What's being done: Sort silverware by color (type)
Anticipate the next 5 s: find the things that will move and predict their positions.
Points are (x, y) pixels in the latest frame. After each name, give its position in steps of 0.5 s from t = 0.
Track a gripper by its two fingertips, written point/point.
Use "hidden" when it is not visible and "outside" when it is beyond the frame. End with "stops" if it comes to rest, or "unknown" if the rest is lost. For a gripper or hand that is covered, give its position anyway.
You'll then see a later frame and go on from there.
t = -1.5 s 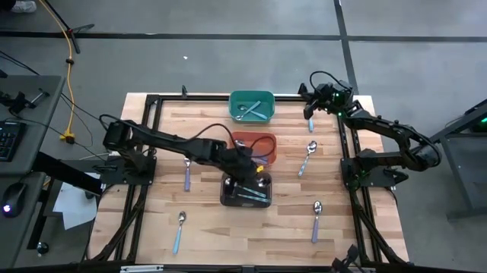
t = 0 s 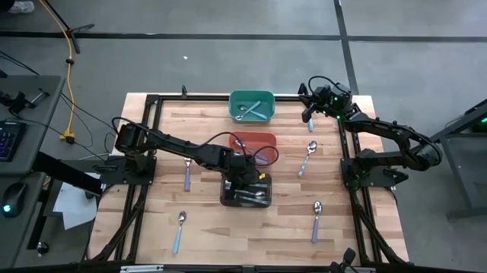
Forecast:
purple-handled spoon: (187, 174) (187, 174) (187, 174) (187, 174) (187, 174) (187, 174) (187, 174) (187, 174) (186, 173) (187, 169) (192, 161)
robot's left gripper: (248, 186)/(247, 188) (238, 177)/(238, 177) (222, 175)/(222, 175) (214, 169)/(214, 169) (219, 185)/(219, 185) (215, 185)/(215, 185) (203, 171)/(203, 172) (191, 166)/(194, 169) (183, 168)/(187, 171) (190, 167)/(191, 168) (203, 153)/(203, 153)

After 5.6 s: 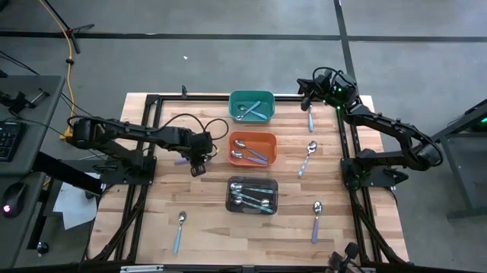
purple-handled spoon: (193, 159) (193, 159) (195, 158) (206, 150) (229, 143) (248, 144) (249, 148) stops
robot's left gripper: (201, 157)/(203, 161) (197, 159)/(197, 162) (201, 159)/(201, 159) (210, 150)/(210, 150) (238, 134)/(238, 134) (254, 142)/(254, 143) (254, 146)/(254, 147) (251, 145)/(251, 146) (244, 145)/(244, 145) (226, 149)/(226, 149) (211, 156)/(211, 156)

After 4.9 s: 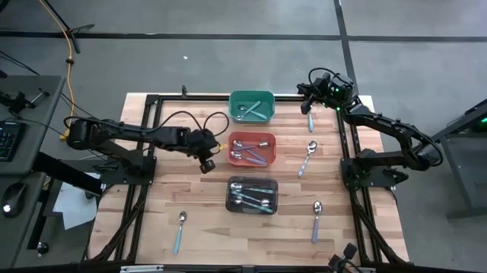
light blue-handled spoon: (310, 118) (310, 118) (310, 118) (310, 118) (310, 118) (310, 118) (310, 118) (307, 116) (304, 118) (291, 115) (270, 107)
robot's left gripper: (213, 155)/(213, 155) (216, 156)/(216, 156) (218, 142)/(218, 142) (217, 130)/(217, 130) stops
robot's right gripper: (297, 86)/(297, 86) (297, 89)/(297, 89) (299, 89)/(299, 89) (306, 99)/(307, 99) (314, 105)/(319, 104) (315, 111)/(320, 109) (310, 112)/(316, 111) (304, 111)/(309, 110) (304, 112)/(304, 112) (296, 109)/(296, 109) (268, 99)/(268, 99)

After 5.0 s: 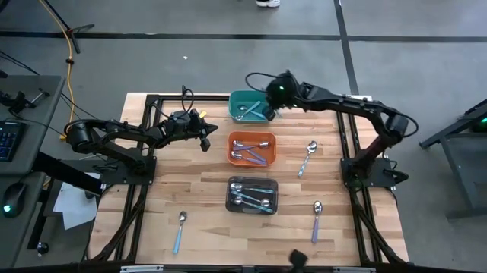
light blue-handled spoon: (270, 107) (254, 108) stops
robot's right gripper: (268, 99)/(268, 99) (246, 103)/(246, 103) (247, 108)/(247, 108) (243, 108)/(243, 105) (249, 115)/(249, 115) (288, 125)/(288, 125) (308, 133)/(311, 132) (301, 132)/(303, 131) (298, 129)/(300, 128) (295, 120)/(296, 118) (293, 114)/(295, 112)

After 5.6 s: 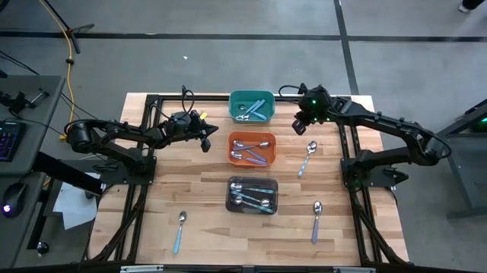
purple-handled spoon: (316, 221) (316, 221) (316, 221) (316, 221) (316, 221) (316, 221) (316, 218) (308, 210) (300, 201) (296, 195) (299, 195)
robot's left gripper: (218, 128)/(218, 128) (219, 130)/(219, 130) (222, 136)/(222, 136) (223, 141)/(223, 141) (223, 141)/(223, 141) (223, 141)/(223, 141) (223, 142)/(223, 142) (223, 147)/(223, 147) (223, 151)/(223, 151) stops
robot's right gripper: (295, 117)/(296, 115) (293, 137)/(294, 135) (299, 168)/(300, 167) (311, 192)/(316, 187) (319, 213)/(328, 209) (313, 220)/(322, 218) (313, 213)/(314, 213) (295, 195)/(295, 194) (282, 175)/(283, 174) (293, 195)/(299, 192) (293, 193)/(299, 191)

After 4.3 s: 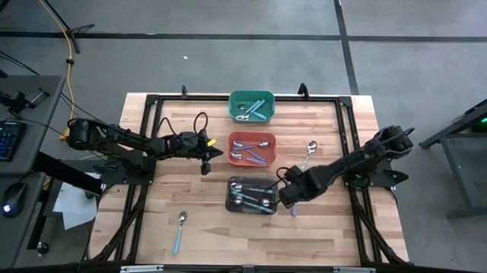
purple-handled spoon: (295, 196) (297, 195) (302, 194) (304, 193) (299, 188) (287, 177) (269, 160) (254, 145) stops
robot's right gripper: (293, 191)/(298, 188) (291, 194)/(296, 191) (291, 193)/(297, 189) (300, 190)/(305, 186) (299, 189)/(300, 188) (281, 168)/(281, 167) (253, 140)/(253, 139) (250, 144)/(251, 142) (265, 152)/(267, 148) (301, 152)/(308, 152) (307, 153)/(311, 153)

